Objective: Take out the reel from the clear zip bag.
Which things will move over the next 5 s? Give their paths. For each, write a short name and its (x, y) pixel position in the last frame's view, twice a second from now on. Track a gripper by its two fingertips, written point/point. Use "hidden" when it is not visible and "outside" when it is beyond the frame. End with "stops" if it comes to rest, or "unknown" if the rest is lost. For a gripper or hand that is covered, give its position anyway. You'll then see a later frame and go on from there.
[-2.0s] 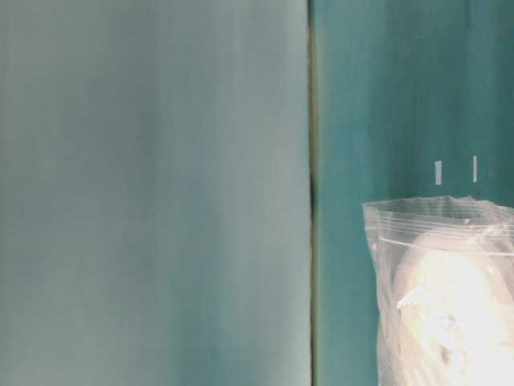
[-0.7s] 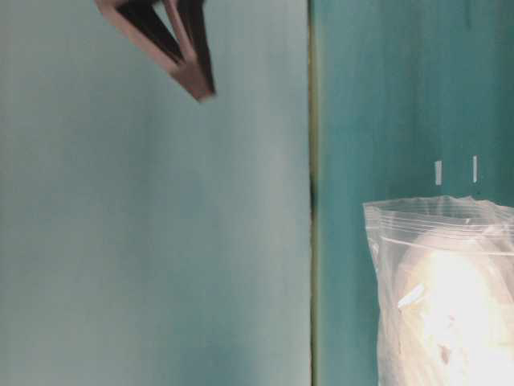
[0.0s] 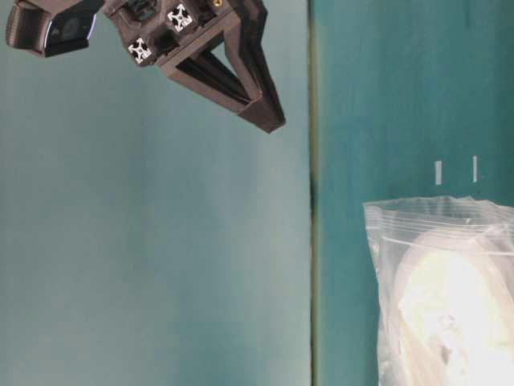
white plastic component reel: (456, 339) (456, 339) (456, 339) (456, 339) (456, 333) (456, 327) stops
clear zip bag: (451, 315) (451, 315) (451, 315) (451, 315) (452, 309) (452, 304) (452, 299) (452, 299) (453, 300) stops
black robot gripper: (271, 132)/(284, 123) (278, 131)/(291, 121) (279, 131)/(292, 120) (279, 131)/(293, 120) (299, 124)/(314, 107) (319, 118)/(334, 95) (353, 134)/(367, 103) (398, 175)/(412, 135) (414, 201)/(436, 158) (410, 226)/(443, 185) (414, 243)/(449, 204)

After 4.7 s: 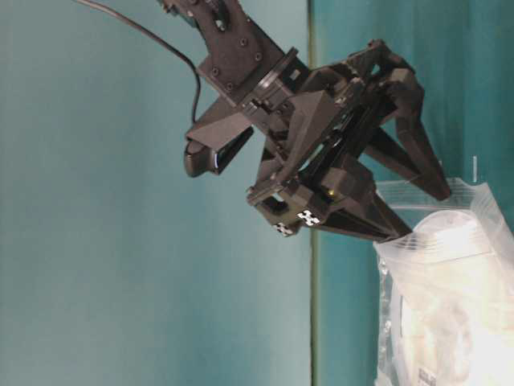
white plastic component reel: (458, 325) (458, 326) (459, 327) (461, 327) (463, 315) (461, 271) (458, 206) (458, 152) (456, 112) (452, 70) (450, 38)
black robot gripper: (408, 236)/(446, 195) (418, 248)/(451, 210) (428, 261)/(456, 225) (439, 258)/(457, 232) (442, 227)/(452, 213) (436, 177)/(444, 164) (436, 113)/(442, 100) (438, 60)/(443, 48) (438, 38)/(443, 27) outside outside

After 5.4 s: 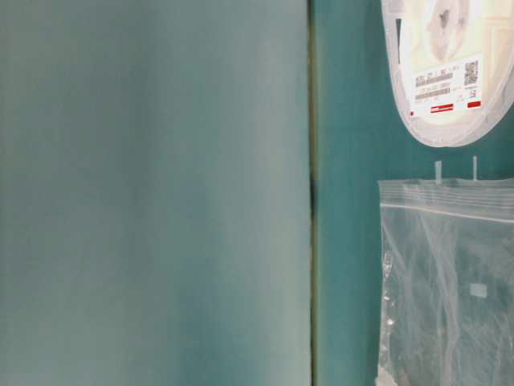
white plastic component reel: (450, 22) (448, 32) (450, 34) stops

